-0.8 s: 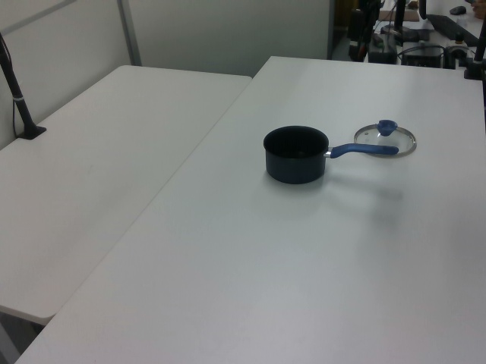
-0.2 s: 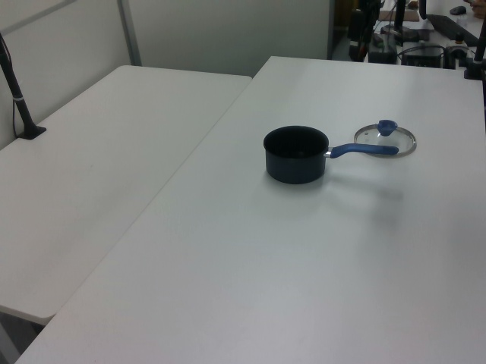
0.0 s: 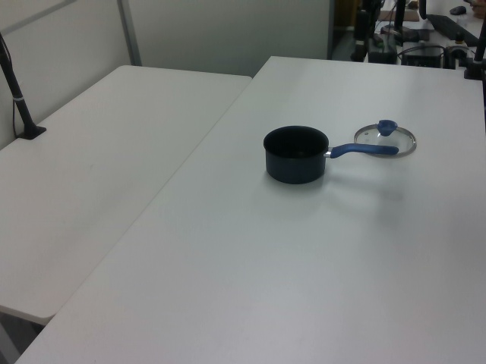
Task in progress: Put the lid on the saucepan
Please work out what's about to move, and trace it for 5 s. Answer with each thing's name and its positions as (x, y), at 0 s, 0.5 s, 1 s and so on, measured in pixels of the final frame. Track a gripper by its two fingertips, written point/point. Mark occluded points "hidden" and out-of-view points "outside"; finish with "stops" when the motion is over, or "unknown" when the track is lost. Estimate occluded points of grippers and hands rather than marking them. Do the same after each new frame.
glass lid with blue knob: (386, 140) (386, 140) (386, 140) (386, 140) (382, 141) (360, 88) (324, 107) (298, 129) (298, 139) stops
gripper: (369, 38)/(361, 54) (395, 56)/(394, 74) (387, 112)/(371, 128) (389, 125)/(372, 140) (391, 129)/(377, 140) (367, 87)/(356, 93) (317, 85)/(307, 88) (301, 126)/(292, 132) (301, 134)/(290, 141) (305, 111)/(281, 121) (364, 32)/(337, 39)

